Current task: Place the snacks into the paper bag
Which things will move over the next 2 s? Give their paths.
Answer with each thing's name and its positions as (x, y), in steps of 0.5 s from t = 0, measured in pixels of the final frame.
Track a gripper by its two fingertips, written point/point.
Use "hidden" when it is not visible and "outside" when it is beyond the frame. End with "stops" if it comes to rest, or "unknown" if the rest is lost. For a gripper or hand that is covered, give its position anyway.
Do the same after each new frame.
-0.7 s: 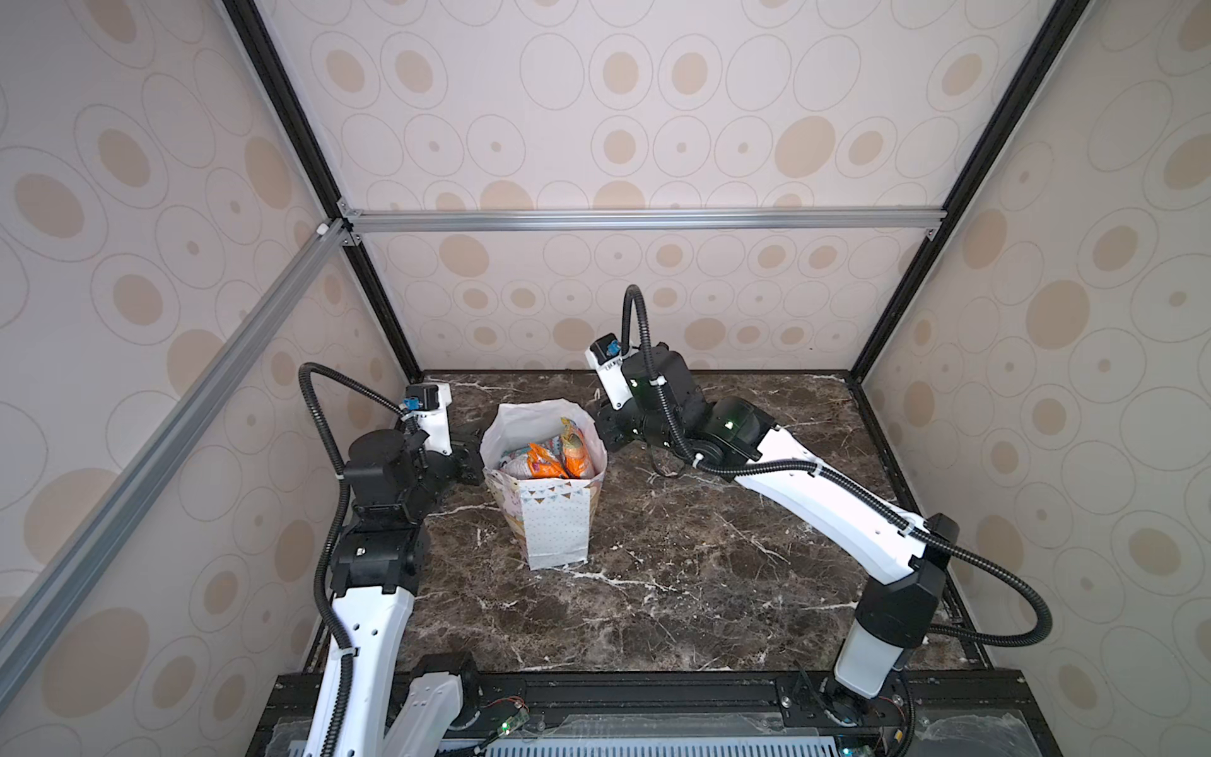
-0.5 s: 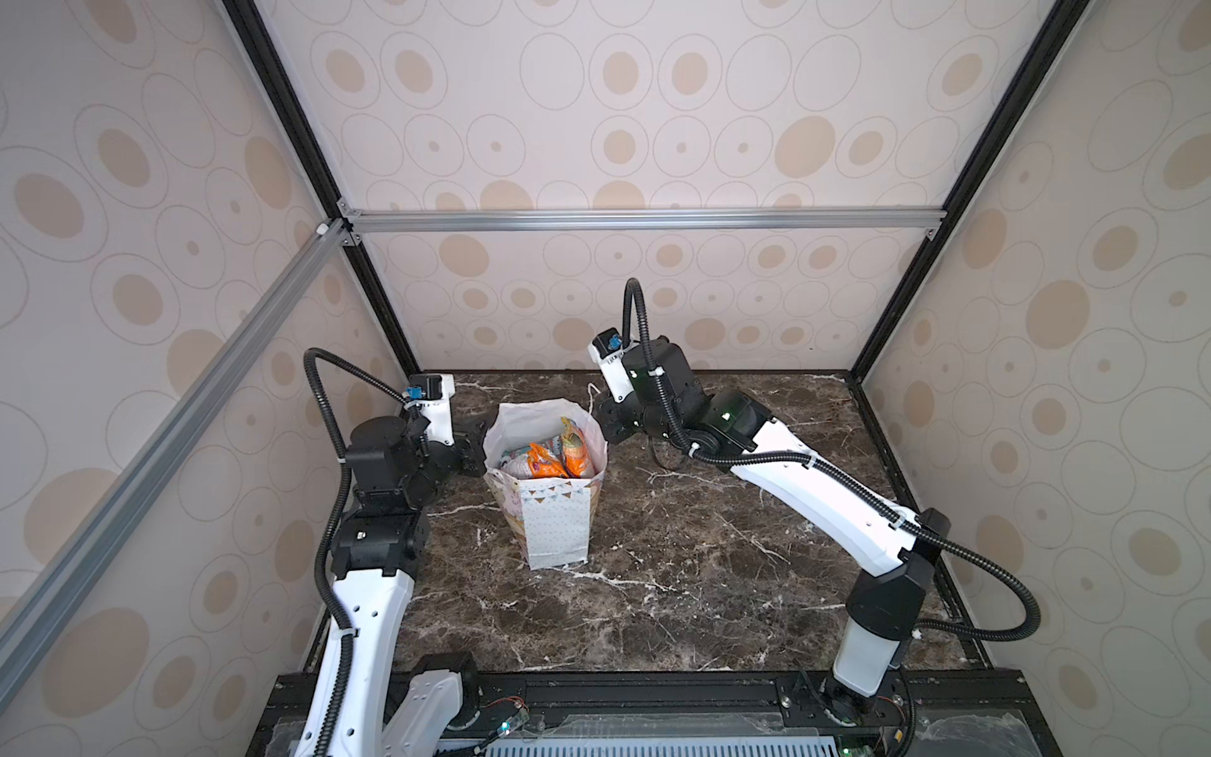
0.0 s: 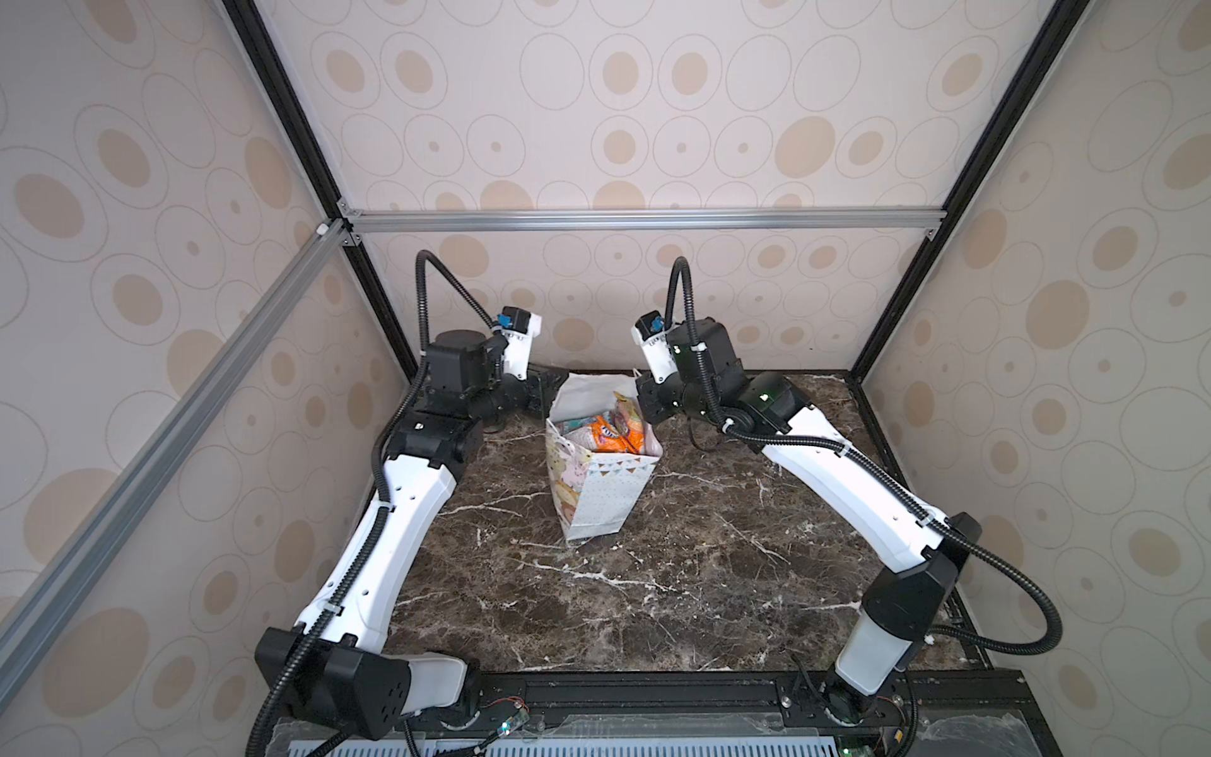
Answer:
white paper bag with snacks: (600, 456) (649, 467) (662, 472) stops
robot's left gripper: (566, 371)/(566, 371) (587, 384)/(589, 384) (579, 358)/(589, 359) (499, 367)/(520, 366) (419, 503)/(466, 481)
robot's right gripper: (638, 382)/(639, 381) (700, 389)/(702, 389) (694, 387)/(715, 379) (761, 387)/(802, 379) (811, 481)/(866, 490)

